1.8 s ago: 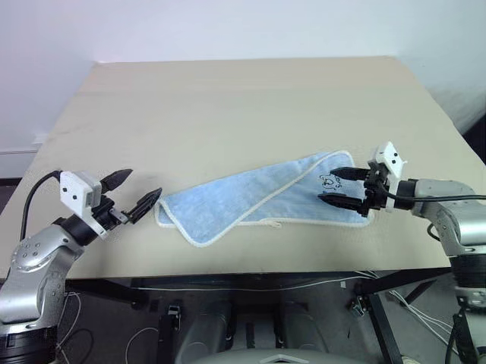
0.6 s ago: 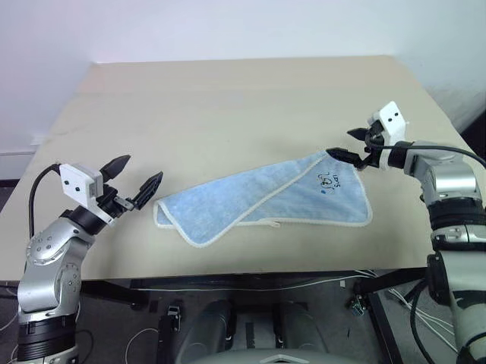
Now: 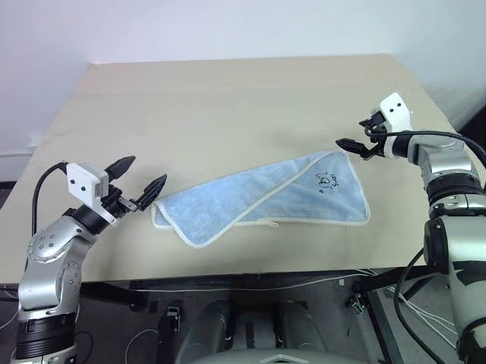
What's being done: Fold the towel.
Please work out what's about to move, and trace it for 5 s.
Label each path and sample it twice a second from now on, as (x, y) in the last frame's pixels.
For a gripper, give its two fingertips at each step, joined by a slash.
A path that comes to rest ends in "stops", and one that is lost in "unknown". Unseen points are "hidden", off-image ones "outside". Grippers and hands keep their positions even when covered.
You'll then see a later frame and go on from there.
left gripper: (136, 156)/(166, 174) (140, 162)/(170, 180) (138, 169)/(169, 187) (137, 175)/(168, 193) (135, 180)/(166, 198) (132, 183)/(163, 201) (134, 180)/(166, 197) (136, 178)/(168, 195) (137, 176)/(169, 194) (139, 176)/(171, 193) (144, 177)/(175, 195)
right gripper: (358, 124)/(336, 142) (341, 146)/(323, 162) (336, 144)/(319, 160) (331, 143)/(314, 157) (331, 146)/(322, 153) (332, 148)/(328, 151) (337, 142)/(335, 145) (334, 144)/(332, 147) (327, 149)/(326, 152) (326, 153)/(324, 156) (338, 161)/(336, 164)

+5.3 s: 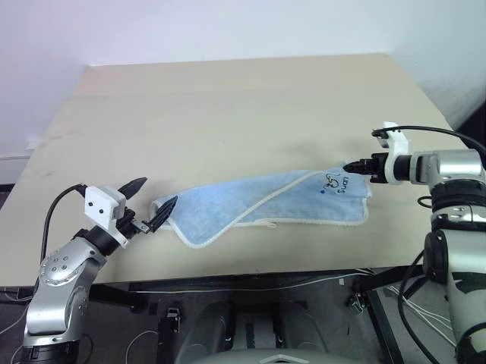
light blue towel: (260, 203) (259, 204) (259, 203) (259, 203) (258, 203) (256, 203) (251, 202) (254, 199) (264, 187) (269, 162) (264, 150)
left gripper: (147, 178)/(178, 196) (155, 179)/(184, 198) (156, 182)/(184, 201) (151, 189)/(180, 208) (154, 194)/(180, 215) (181, 191)/(197, 223) (204, 183)/(217, 218) (203, 180)/(218, 214) (202, 184)/(216, 217) (192, 200)/(208, 232) (200, 206)/(218, 236)
right gripper: (345, 166)/(343, 168) (360, 160)/(351, 171) (367, 153)/(354, 170) (362, 158)/(353, 175) (357, 162)/(351, 180) (348, 163)/(342, 180) (339, 169)/(337, 175) (343, 155)/(340, 160) (344, 121)/(341, 126) (341, 66)/(338, 72) (329, 40)/(326, 49)

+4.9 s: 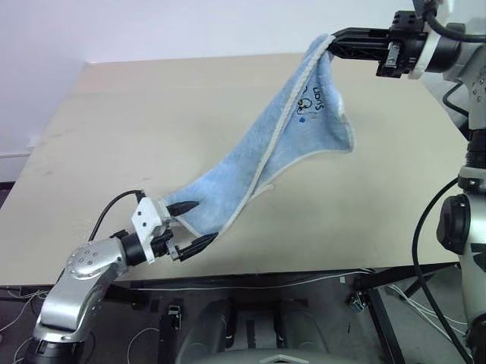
light blue towel: (264, 149) (261, 157) (261, 159) (259, 159) (237, 155) (224, 96) (235, 93) (235, 140) (228, 186) (213, 220) (211, 227)
left gripper: (200, 203)/(219, 233) (201, 218)/(215, 251) (211, 223)/(218, 247) (195, 191)/(199, 203) (150, 119)/(151, 122) (99, 39)/(100, 42) (119, 42)/(121, 45) (119, 113)/(119, 116) (111, 190)/(111, 193) (86, 243)/(86, 246) (98, 221)/(98, 224)
right gripper: (330, 37)/(327, 46) (326, 50)/(322, 59) (330, 59)/(326, 68) (334, 63)/(329, 72) (342, 67)/(337, 74) (355, 71)/(351, 77) (349, 55)/(345, 60) (355, 124)/(352, 130) (359, 188)/(357, 193) (370, 235)/(371, 239) (354, 186)/(355, 190)

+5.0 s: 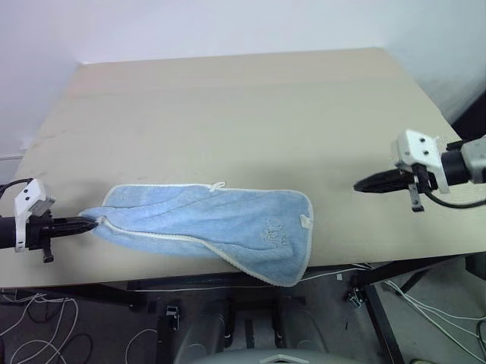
light blue towel: (211, 227) (211, 227) (211, 227) (211, 226) (211, 226) (209, 224) (210, 224) (209, 224) (210, 228) (204, 218) (208, 215)
left gripper: (98, 221)/(98, 224) (115, 231)/(115, 234) (120, 239)/(120, 242) (122, 237)/(122, 240) (123, 232)/(123, 235) (124, 228)/(124, 231) (124, 227)/(124, 231) (121, 224)/(121, 227) (123, 226)/(123, 229) (121, 231)/(121, 234) (96, 200)/(96, 203)
right gripper: (354, 186)/(355, 190) (295, 221)/(305, 265) (286, 240)/(295, 277) (287, 242)/(292, 272) (284, 247)/(291, 270) (271, 236)/(281, 267) (277, 252)/(282, 271) (292, 249)/(284, 265) (298, 261)/(289, 273) (303, 224)/(293, 237) (319, 221)/(310, 231)

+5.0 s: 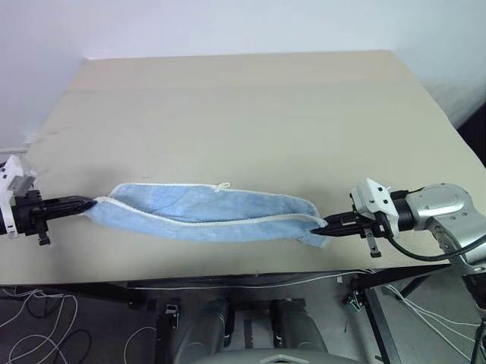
light blue towel: (208, 215) (204, 206) (212, 175) (220, 99) (221, 144) (262, 193) stops
left gripper: (96, 200)/(96, 203) (77, 184)/(77, 187) (79, 138)/(79, 141) (95, 61)/(96, 64) (107, 127)/(107, 130) (59, 185)/(59, 187) (120, 173)/(122, 182) (181, 159)/(184, 180) (194, 169)/(193, 194) (207, 178)/(201, 207) (212, 185)/(206, 215)
right gripper: (319, 221)/(310, 231) (336, 202)/(324, 212) (343, 160)/(330, 170) (342, 68)/(332, 75) (339, 138)/(329, 146) (364, 213)/(352, 221) (358, 202)/(346, 209) (351, 201)/(339, 207) (351, 205)/(339, 211) (350, 209)/(339, 215) (351, 203)/(340, 209)

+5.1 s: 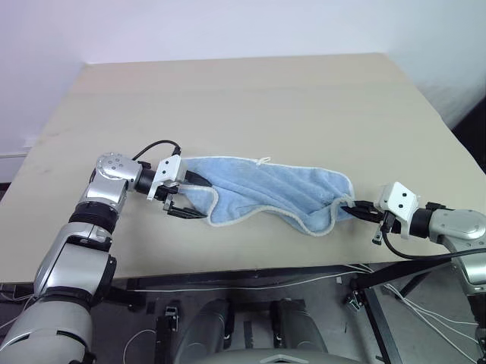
light blue towel: (263, 193) (263, 193) (260, 193) (250, 197) (240, 199) (232, 199) (236, 198) stops
left gripper: (213, 186)/(207, 216) (200, 186)/(203, 195) (180, 174)/(185, 181) (132, 206)/(135, 209) (127, 198)/(130, 200) (122, 192)/(125, 194) (132, 193)/(135, 195) (131, 188)/(138, 191) (87, 155)/(116, 162) (176, 151)/(197, 171) (228, 168)/(242, 195)
right gripper: (352, 202)/(340, 207) (354, 207)/(342, 212) (359, 203)/(348, 209) (372, 208)/(360, 215) (359, 196)/(347, 203) (343, 181)/(332, 188) (334, 176)/(323, 183) (330, 166)/(319, 175) (347, 140)/(331, 160) (368, 182)/(362, 177) (354, 210)/(345, 196)

